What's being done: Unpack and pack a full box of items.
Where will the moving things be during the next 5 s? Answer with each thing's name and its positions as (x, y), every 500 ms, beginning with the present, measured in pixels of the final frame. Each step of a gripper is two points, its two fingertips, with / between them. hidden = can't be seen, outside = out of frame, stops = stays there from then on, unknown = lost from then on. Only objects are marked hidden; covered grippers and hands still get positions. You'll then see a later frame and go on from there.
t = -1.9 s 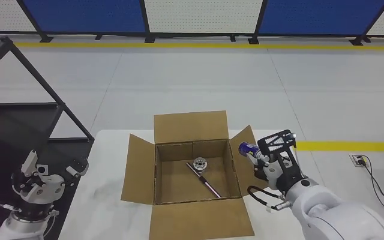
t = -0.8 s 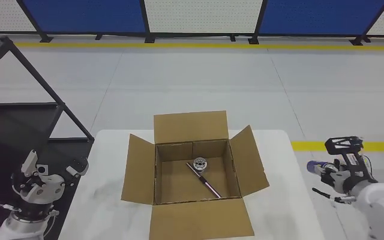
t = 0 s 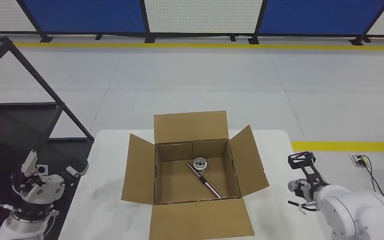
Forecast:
blue spray can: (297, 187) (289, 188) (287, 190) (287, 190) (287, 190) (287, 190) (287, 190) hidden hidden (287, 190) (287, 190)
robot's left gripper: (87, 158)/(30, 152) (87, 158)/(30, 152) (87, 158)/(30, 152) (87, 158)/(30, 152) (87, 158)/(30, 152) (87, 158)/(30, 152) (87, 158)/(30, 152) (84, 159)/(28, 151) (74, 162)/(14, 156) stops
robot's right gripper: (294, 184)/(307, 181) (285, 185)/(297, 183) (285, 186)/(297, 185) (278, 187)/(302, 185) (285, 169)/(327, 170) (257, 161)/(303, 142) (256, 160)/(301, 142) (210, 168)/(245, 139) (180, 177)/(209, 152) (180, 178)/(209, 153) (180, 177)/(208, 159)

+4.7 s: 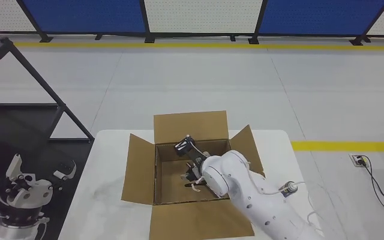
round silver metal part: hidden hidden hidden hidden hidden (197, 162) (198, 161) (201, 161) (204, 164) (233, 174) (262, 183)
robot's right gripper: (180, 178)/(208, 156) (181, 175)/(210, 161) (182, 170)/(213, 161) (184, 168)/(211, 161) (191, 167)/(204, 163) (189, 164)/(202, 160) (190, 163)/(203, 157) (196, 166)/(209, 156) (197, 169)/(210, 158) (223, 158)/(239, 145) (295, 162)/(312, 157)

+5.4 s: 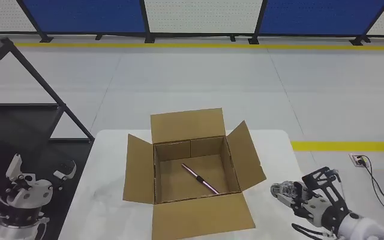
round silver metal part: (285, 190) (273, 196) (271, 199) (268, 202) (267, 202) (268, 204) (268, 204) (268, 204) (268, 204) hidden hidden
robot's left gripper: (74, 162)/(14, 156) (74, 162)/(14, 156) (74, 162)/(14, 156) (74, 162)/(14, 156) (74, 162)/(14, 156) (74, 162)/(14, 156) (74, 162)/(14, 156) (74, 162)/(14, 156) (89, 165)/(38, 155) (85, 171)/(31, 163) (84, 171)/(29, 164)
robot's right gripper: (278, 194)/(292, 187) (266, 199)/(280, 194) (264, 201)/(278, 196) (261, 204)/(275, 199) (260, 204)/(274, 199) (256, 208)/(283, 198) (278, 188)/(316, 177) (262, 192)/(299, 168) (239, 185)/(274, 148) (180, 177)/(205, 138) (177, 172)/(204, 139)

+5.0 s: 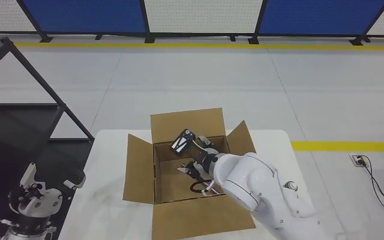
metal tube with black band: (201, 179) (201, 179) (201, 179) (201, 179) (202, 179) (203, 171) (203, 162) (219, 156) (238, 150) (260, 152) (292, 178)
robot's right gripper: (177, 172)/(204, 139) (179, 181)/(200, 152) (187, 184)/(204, 163) (192, 183)/(201, 172) (195, 182)/(202, 175) (194, 170)/(195, 170) (197, 163)/(198, 162) (202, 154)/(203, 153) (201, 155)/(202, 154) (268, 149)/(269, 148) (324, 189)/(324, 189)

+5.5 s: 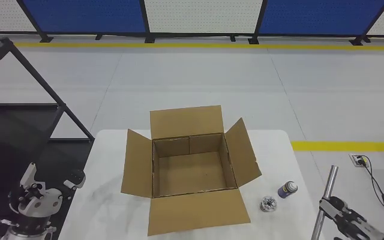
metal tube with black band: (324, 205) (310, 213) (300, 217) stops
robot's left gripper: (84, 171)/(29, 164) (84, 171)/(29, 164) (84, 171)/(29, 164) (84, 171)/(29, 164) (84, 171)/(29, 164) (84, 171)/(29, 164) (92, 190)/(45, 178) (95, 196)/(57, 181) (98, 198)/(64, 184) (95, 199)/(59, 186) (95, 199)/(59, 186)
robot's right gripper: (322, 200)/(323, 200) (310, 210)/(311, 210) (300, 215)/(301, 216) (298, 213)/(300, 213) (291, 210)/(307, 218) (300, 189)/(330, 200) (298, 192)/(330, 197) (298, 192)/(330, 197) (288, 211)/(327, 213) (280, 208)/(318, 214) (283, 208)/(320, 216)

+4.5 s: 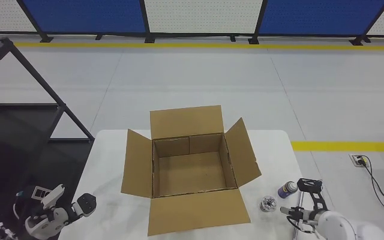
metal tube with black band: (298, 217) (298, 217) (298, 217) (298, 216) (299, 215) (307, 210) (316, 204) (307, 195) (283, 175) (259, 156) (231, 152)
robot's right gripper: (280, 208)/(318, 214) (283, 208)/(320, 216) (292, 209)/(310, 214) (294, 214)/(305, 216) (296, 215)/(299, 216) (307, 209)/(309, 210) (314, 197)/(317, 197) (311, 192)/(313, 192) (278, 167)/(280, 165) (250, 154)/(252, 151) (236, 156)/(238, 153)

